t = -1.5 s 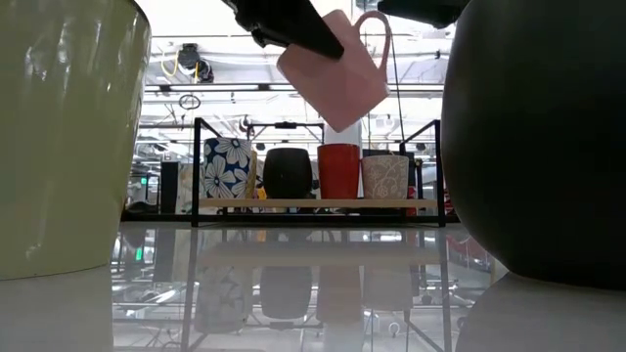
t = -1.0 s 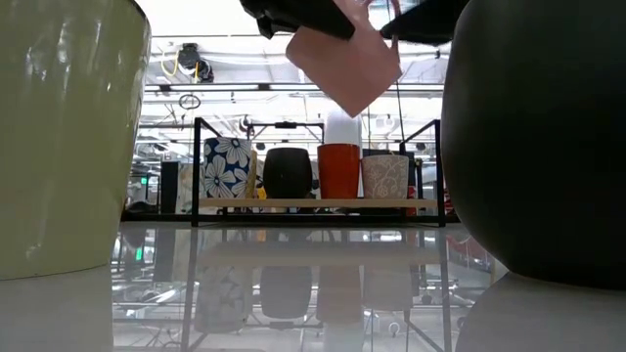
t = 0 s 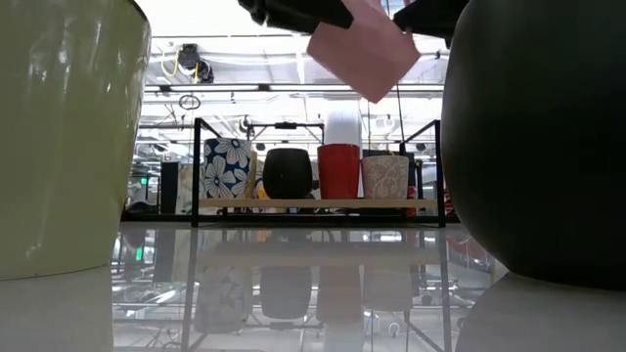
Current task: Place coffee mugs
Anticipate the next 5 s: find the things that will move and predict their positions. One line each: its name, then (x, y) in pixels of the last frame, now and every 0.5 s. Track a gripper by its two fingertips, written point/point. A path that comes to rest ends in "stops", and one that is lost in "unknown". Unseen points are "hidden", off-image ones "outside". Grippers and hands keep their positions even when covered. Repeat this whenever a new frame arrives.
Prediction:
pink mug: (365, 41) (378, 32) (392, 23) (397, 26) (398, 36) (387, 41) (358, 40) (329, 58) (304, 140) (294, 159) (287, 169)
robot's left gripper: (342, 32)/(353, 20) (344, 0)/(345, 9) outside (354, 5)/(351, 6) (362, 16)/(362, 16) outside (355, 1)/(356, 1) (326, 20)/(326, 20) (299, 117)/(299, 117) (294, 130)/(294, 130) (281, 144)/(281, 144)
robot's right gripper: (393, 13)/(392, 15) outside outside (414, 6)/(409, 13) (400, 17)/(391, 38) (421, 30)/(412, 64) (453, 24)/(444, 55) (447, 36)/(442, 60) (445, 37)/(441, 59) (448, 51)/(444, 72) (451, 59)/(447, 80)

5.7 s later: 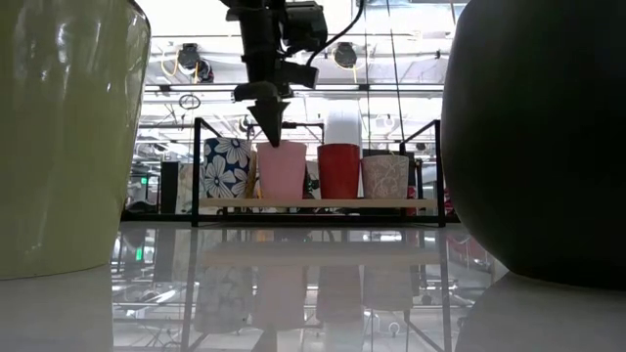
rounded black mug: (556, 133) (556, 133) (556, 133) (556, 133) (556, 133) (556, 133) (555, 133) (550, 130) (504, 123) (403, 118) (356, 132)
robot's left gripper: (276, 146)/(275, 146) (276, 134)/(274, 138) (271, 95)/(271, 100) (258, 51)/(256, 49) outside outside outside (512, 24)/(479, 27) (469, 100)/(461, 103) (407, 100)/(407, 103) (352, 109)/(352, 110)
robot's right gripper: (451, 59)/(447, 80) (451, 59)/(447, 80) (451, 57)/(447, 79) (450, 55)/(446, 77) outside/(447, 34) outside/(451, 35) (465, 19)/(450, 55) (463, 24)/(448, 59) (462, 22)/(448, 58) (462, 25)/(448, 60) (460, 28)/(446, 61)

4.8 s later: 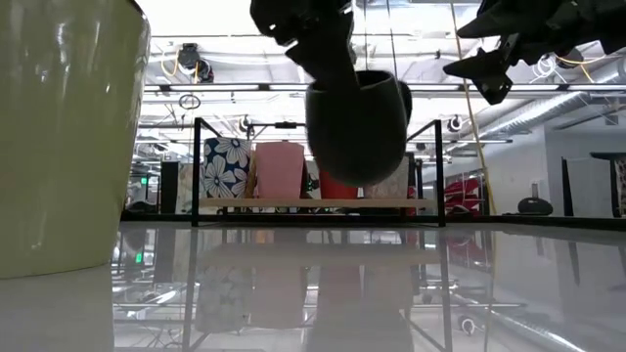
rounded black mug: (357, 128) (355, 138) (351, 148) (344, 156) (336, 163) (340, 166) (341, 167) (340, 167) stops
robot's left gripper: (364, 106)/(364, 106) (364, 111)/(365, 111) (368, 123)/(369, 122) (356, 138)/(358, 138) (351, 140)/(353, 140) (348, 140)/(351, 140) (339, 137)/(347, 139) (357, 114)/(364, 117) (347, 116)/(353, 119) (319, 87)/(325, 89) (295, 90)/(301, 93)
robot's right gripper: (460, 27)/(447, 62) (453, 51)/(439, 74) (427, 59)/(420, 76) (429, 56)/(421, 73) (429, 56)/(421, 73) (429, 56)/(421, 73) (429, 56)/(421, 73) (429, 97)/(428, 104) (377, 128)/(378, 127) (359, 152)/(359, 152) (360, 150)/(360, 150)

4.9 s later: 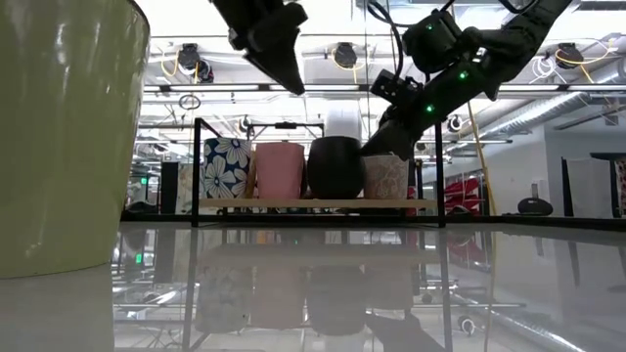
glossy green mug: (59, 133) (59, 133) (59, 133) (59, 133) (59, 133) (59, 133) (59, 133) (59, 133) (72, 130) (95, 125) (175, 120)
robot's left gripper: (296, 89)/(302, 92) (300, 89)/(306, 91) (303, 84)/(304, 83) (288, 63)/(285, 59) (239, 22)/outside outside outside outside outside outside (145, 73)/(135, 72)
robot's right gripper: (359, 149)/(359, 149) (360, 150)/(360, 150) (367, 127)/(367, 127) (383, 112)/(383, 112) (399, 81)/(399, 81) (437, 33)/(437, 33) outside outside outside outside outside

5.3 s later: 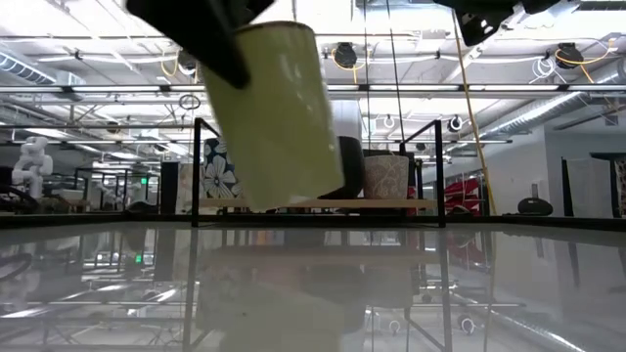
glossy green mug: (276, 116) (308, 129) (310, 130) (302, 132) (297, 145) (314, 141) (338, 111) (376, 83) (401, 116) (397, 137) (394, 149)
robot's left gripper: (247, 83)/(242, 82) (311, 94)/(309, 93) (277, 86)/(273, 84) (276, 93)/(271, 92) (299, 86)/(291, 83) (329, 69)/(324, 61) (297, 2)/outside outside (262, 7)/(271, 5) stops
robot's right gripper: outside (371, 25)/(366, 32) (324, 30)/(315, 28) (322, 37)/(312, 30) (342, 81)/(325, 79) (349, 91)/(341, 90) (359, 83)/(358, 82) (383, 46)/(382, 46) (404, 91)/(404, 91) (405, 123)/(404, 123) (404, 149)/(403, 148)

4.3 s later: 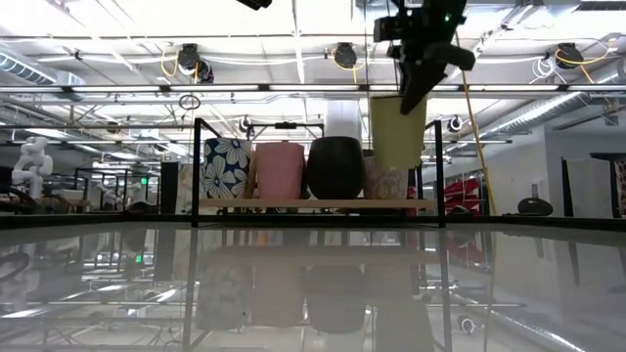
glossy green mug: (398, 132) (395, 144) (392, 156) (389, 165) stops
robot's left gripper: (262, 7)/(271, 5) (261, 9)/(269, 7) (261, 10)/(269, 7) (261, 10)/(268, 8) (264, 24)/(273, 26) (271, 47)/(275, 45) (236, 48)/(235, 43) (202, 56)/(200, 53) (193, 112)/(193, 112) (192, 108)/(192, 108) (184, 114)/(184, 114)
robot's right gripper: (403, 109)/(402, 109) (407, 143)/(406, 143) (400, 149)/(398, 148) (397, 144)/(391, 139) (402, 88)/(398, 85) (406, 68)/(403, 69) (423, 90)/(418, 92) (431, 83)/(430, 83) (436, 98)/(436, 98) (442, 117)/(442, 117) (456, 115)/(456, 115)

